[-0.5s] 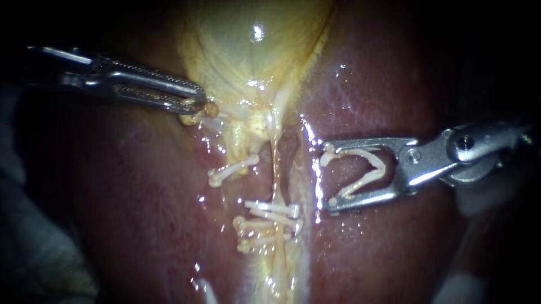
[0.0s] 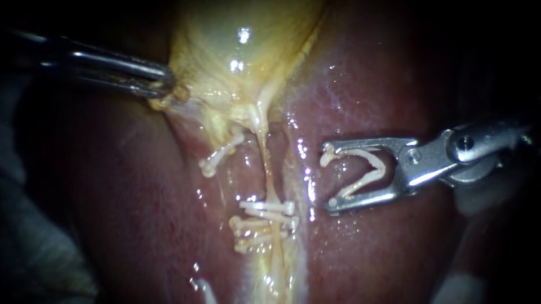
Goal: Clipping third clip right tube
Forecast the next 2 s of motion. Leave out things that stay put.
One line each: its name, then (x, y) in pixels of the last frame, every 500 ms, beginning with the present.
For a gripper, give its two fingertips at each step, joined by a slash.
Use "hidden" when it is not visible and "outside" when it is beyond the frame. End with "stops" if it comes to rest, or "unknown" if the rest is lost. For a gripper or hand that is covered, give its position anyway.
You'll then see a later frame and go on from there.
white surgical clip: (353, 172) (333, 167) (298, 166) (268, 171) (252, 168)
left gripper: (173, 78)/(167, 95) (161, 72)/(153, 90) stops
right gripper: (323, 148)/(327, 209) (305, 140)/(305, 198) (272, 146)/(267, 193) (242, 153)/(237, 196) (225, 152)/(222, 192)

